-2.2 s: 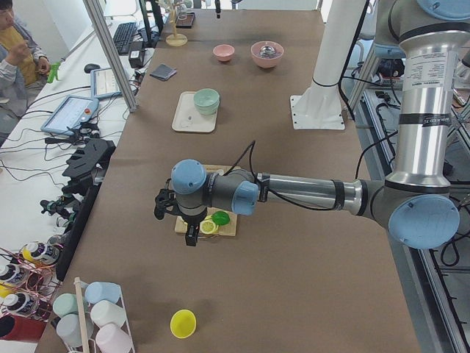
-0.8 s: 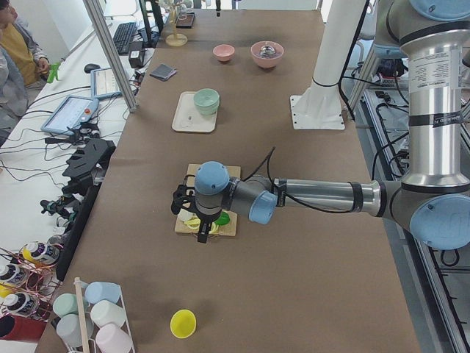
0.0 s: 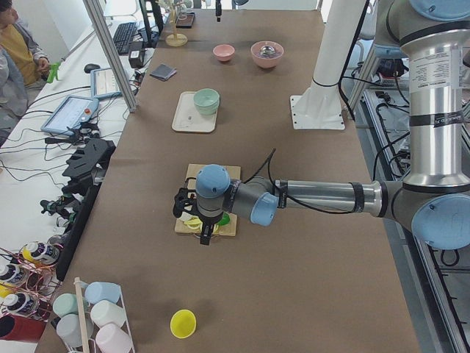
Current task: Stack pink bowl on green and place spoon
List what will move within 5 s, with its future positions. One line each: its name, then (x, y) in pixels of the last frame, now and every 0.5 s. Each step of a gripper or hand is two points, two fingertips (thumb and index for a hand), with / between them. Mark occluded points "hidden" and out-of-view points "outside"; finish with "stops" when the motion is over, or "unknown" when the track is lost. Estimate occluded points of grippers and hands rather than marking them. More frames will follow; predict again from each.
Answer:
small pink bowl: (224, 52) (224, 52) (224, 52) (224, 52) (224, 52) (224, 52) (222, 54) (218, 57) (213, 61) (211, 67) (210, 78)
robot's left gripper: (206, 239)/(212, 215) (207, 221)/(208, 198) (204, 196)/(199, 177) (206, 187)/(200, 170) (207, 185)/(201, 168) (207, 184)/(201, 167) (207, 184)/(202, 167) (208, 185)/(202, 169) (210, 189)/(205, 175) (213, 192)/(209, 180) (214, 191)/(209, 180)
robot's right gripper: (218, 21)/(217, 16) (222, 23)/(220, 18) (224, 26)/(223, 21) (227, 34)/(226, 29) (230, 44)/(228, 39) (227, 48)/(226, 44) (227, 49)/(226, 47) (221, 49)/(221, 49) (213, 54)/(213, 54) (215, 68)/(216, 68) (215, 81)/(215, 81)

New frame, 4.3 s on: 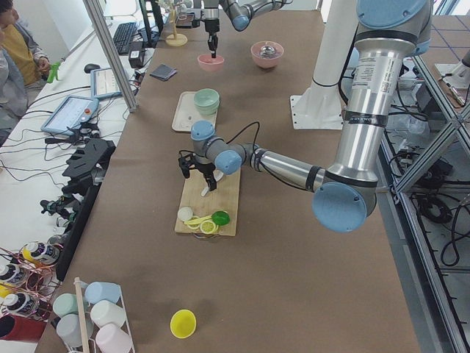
small pink bowl: (211, 63) (210, 73) (210, 84) (208, 92) stops
white spoon: (213, 182) (213, 182) (213, 182) (213, 182) (211, 171) (207, 143) (202, 116) (201, 103) stops
hand on the left: outside outside (1, 29)/(3, 25) (1, 29)/(3, 25) (2, 29)/(3, 25) (2, 29)/(4, 25) (2, 29)/(4, 26) (2, 29)/(4, 26) (2, 29)/(4, 26) (4, 30)/(5, 27) (16, 39)/(18, 38)
hand on the right: (40, 69)/(46, 72) (40, 69)/(46, 72) (40, 69)/(46, 72) (40, 69)/(46, 72) (40, 69)/(46, 72) (40, 69)/(46, 72) (40, 69)/(46, 72) (40, 69)/(46, 72) (40, 69)/(46, 72) (40, 68)/(45, 71) (38, 59)/(43, 62)
robot's left gripper: (212, 191)/(207, 179) (214, 192)/(209, 180) (214, 191)/(209, 180) (215, 191)/(210, 180) (214, 187)/(211, 182) (211, 174)/(210, 171) (204, 132)/(203, 129) (202, 98)/(201, 96) (203, 93)/(199, 88) (212, 107)/(205, 92) (208, 143)/(209, 128)
robot's right gripper: (214, 61)/(214, 61) (216, 78)/(216, 77) (213, 83)/(213, 83) (212, 85)/(212, 85) (210, 86)/(211, 84) (208, 81)/(212, 76) (210, 64)/(213, 59) (214, 52)/(216, 48) (216, 50)/(218, 46) (214, 45)/(216, 41) (217, 32)/(217, 27)

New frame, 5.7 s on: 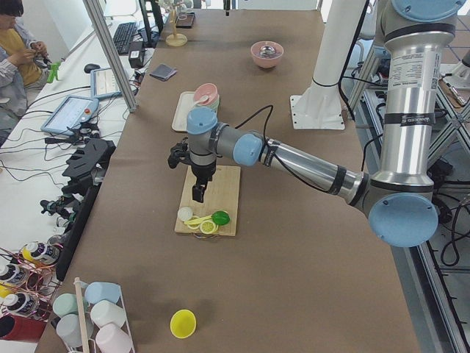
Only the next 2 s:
hand on the right: (36, 47)/(39, 51) (48, 49)/(52, 51) (60, 50)/(65, 51) (55, 52)/(59, 54) (48, 54)/(53, 56)
robot's left gripper: (202, 204)/(211, 184) (212, 225)/(220, 204) (205, 232)/(215, 210) stops

